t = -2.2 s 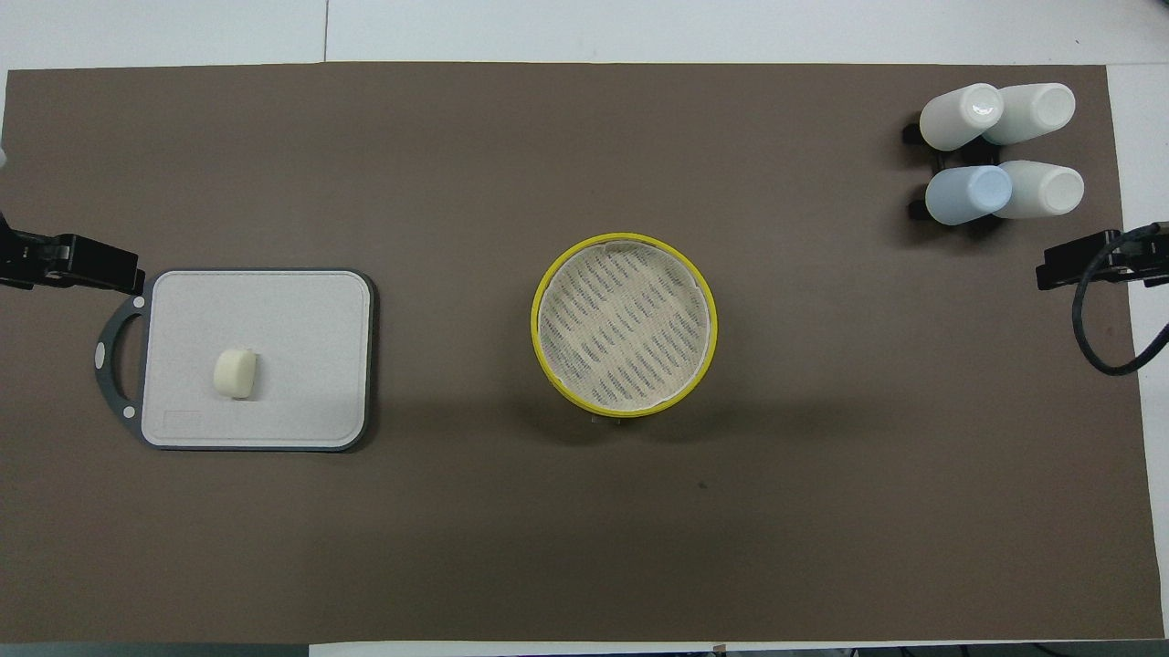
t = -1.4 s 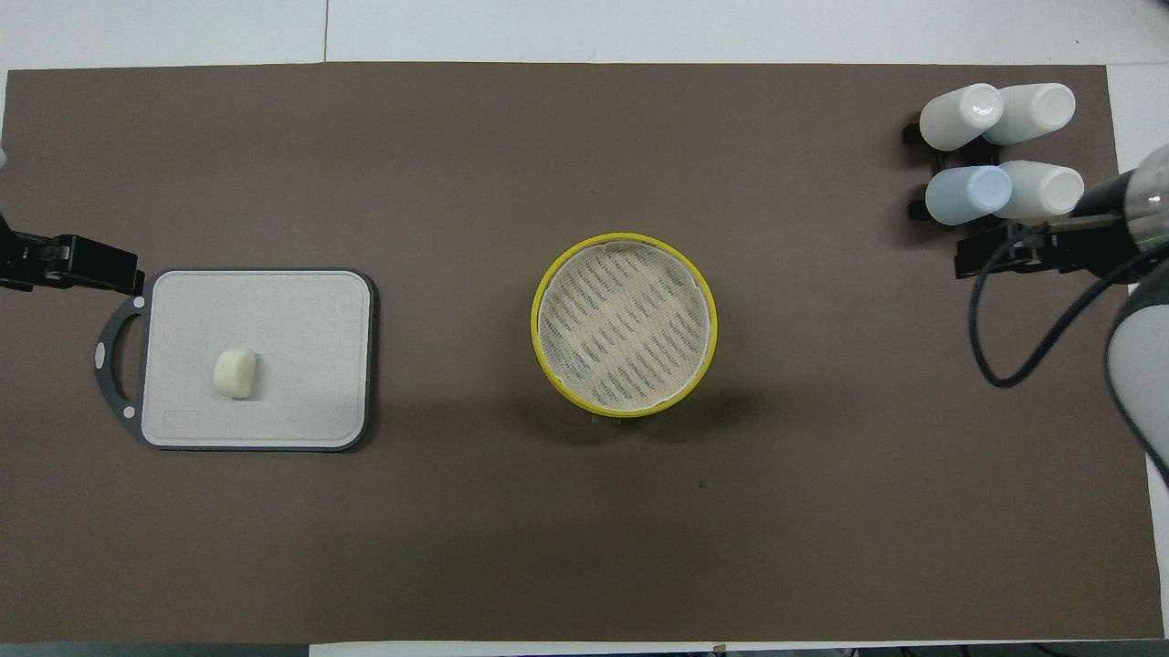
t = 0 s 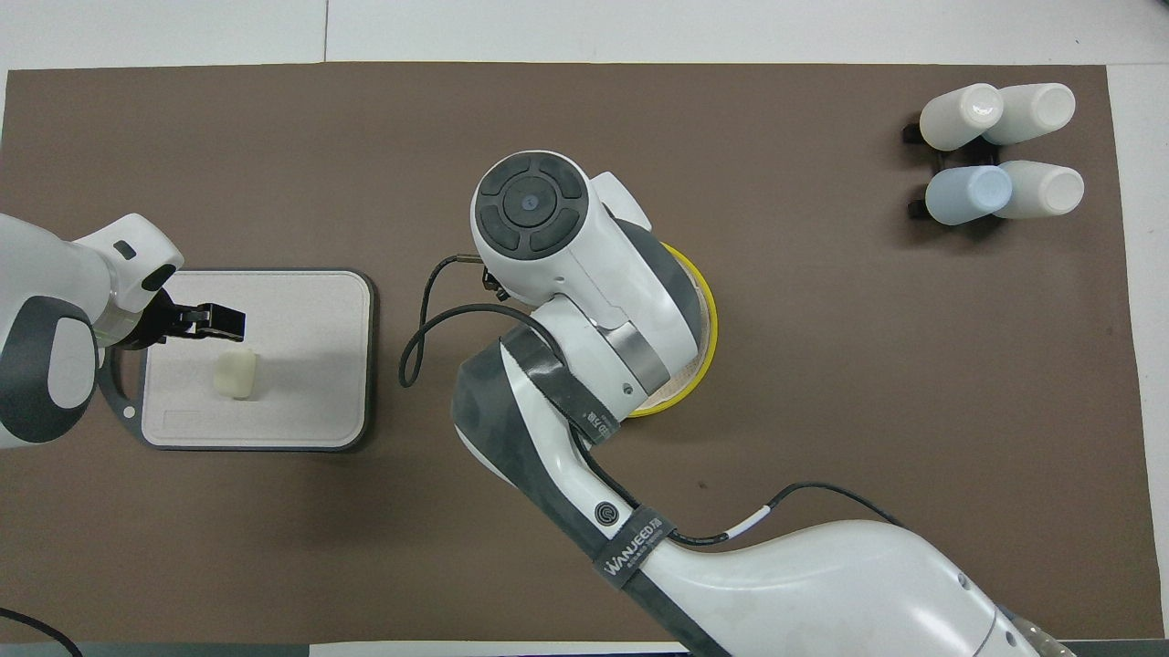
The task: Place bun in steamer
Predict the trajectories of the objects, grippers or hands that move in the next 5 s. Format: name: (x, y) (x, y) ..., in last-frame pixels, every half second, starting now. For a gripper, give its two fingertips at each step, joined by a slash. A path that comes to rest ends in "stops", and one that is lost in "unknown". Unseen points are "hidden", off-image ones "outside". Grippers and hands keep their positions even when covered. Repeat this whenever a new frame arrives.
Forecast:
pale bun: (234, 372) (234, 372) (234, 372) (233, 372) (226, 362) (218, 352) (258, 321) (443, 307) hidden hidden hidden
yellow-rimmed steamer lid: (625, 325) (625, 325) (625, 325) (626, 325) (645, 322) (664, 319) (753, 274) hidden (911, 226) stops
robot's left gripper: (233, 331)/(160, 333) (254, 353)/(185, 355) (263, 365)/(196, 367) (271, 372)/(206, 374) (262, 375)/(223, 376) (248, 365)/(217, 366) (274, 317)/(240, 322) (453, 301)/(420, 313) (619, 314)/(589, 327) (639, 327)/(608, 339) (644, 344)/(603, 360)
robot's right gripper: (602, 298)/(528, 288) (584, 312)/(510, 303) (573, 323)/(501, 316) (568, 344)/(505, 339) (544, 350)/(530, 349) (534, 337)/(526, 337) (694, 245)/(686, 245) (756, 239)/(748, 240) (816, 236)/(808, 237) (813, 245)/(805, 246) (814, 248)/(807, 249)

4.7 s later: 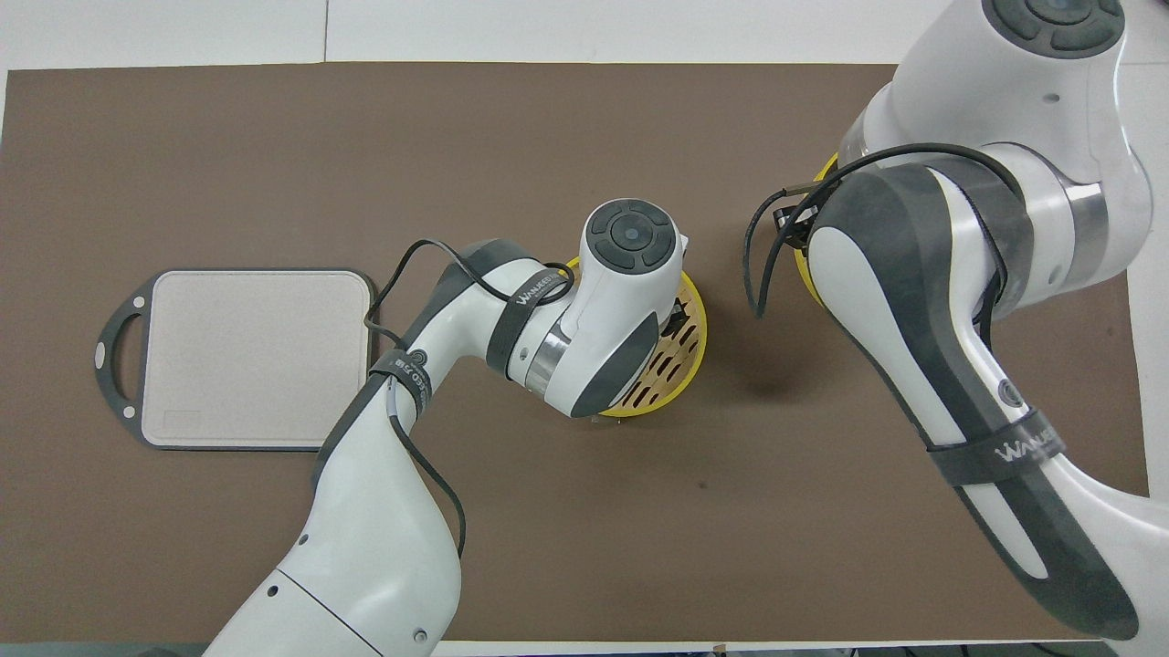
yellow-rimmed steamer lid: (910, 230) (910, 230) (910, 230) hidden (658, 334) (646, 334) (632, 330) (626, 325) stops
robot's left gripper: (641, 340)/(609, 353) (645, 328)/(587, 351) (572, 251)/(509, 290) (340, 221)/(262, 258) (204, 288)/(111, 308) (195, 323)/(104, 339) (182, 324)/(90, 336) (182, 324)/(90, 335) (181, 324)/(89, 335) (177, 317)/(84, 327) (176, 320)/(84, 326)
robot's right gripper: (814, 247)/(806, 248) (815, 248)/(807, 249) (795, 247)/(787, 248) (660, 277)/(652, 277) (567, 319)/(560, 318) (557, 322)/(550, 321) (544, 319)/(537, 318) (541, 313)/(534, 312) (542, 314)/(535, 313) (542, 315)/(535, 314) (565, 320)/(506, 313)

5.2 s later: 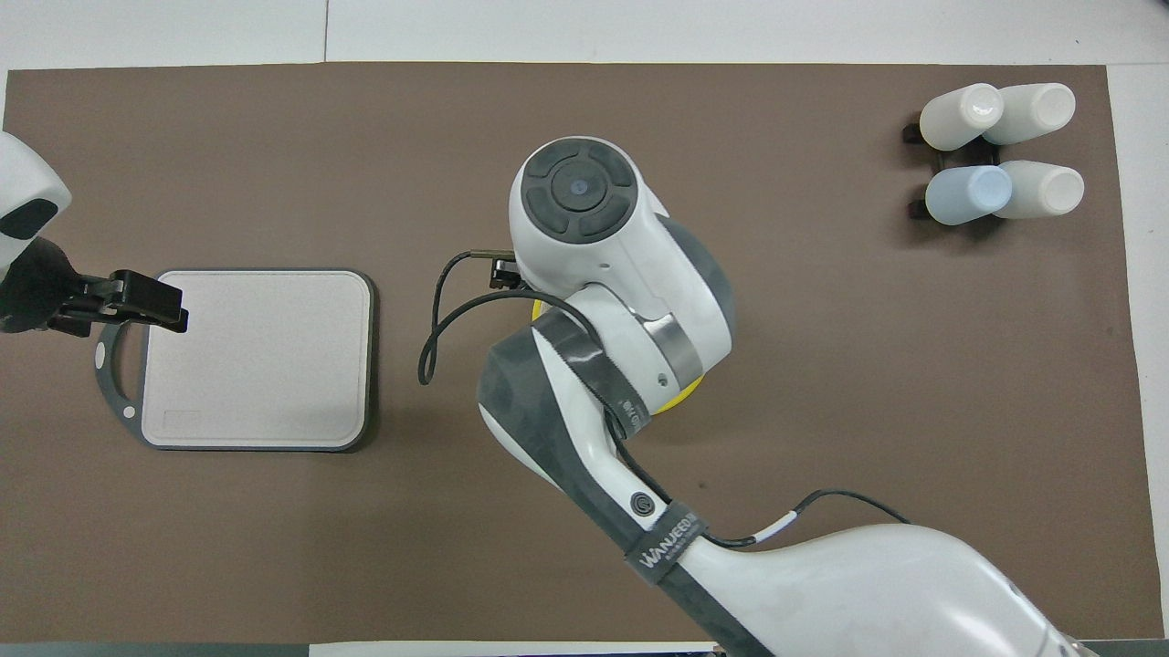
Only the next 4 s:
robot's right gripper: (597, 298)/(522, 290) (827, 223)/(737, 235) (1079, 223)/(985, 231) (1126, 258)/(1028, 259) (1123, 268)/(1026, 269) (1152, 270)/(1054, 267) (1164, 262)/(1063, 261) (1150, 279)/(1051, 278) (1132, 304)/(1035, 305)

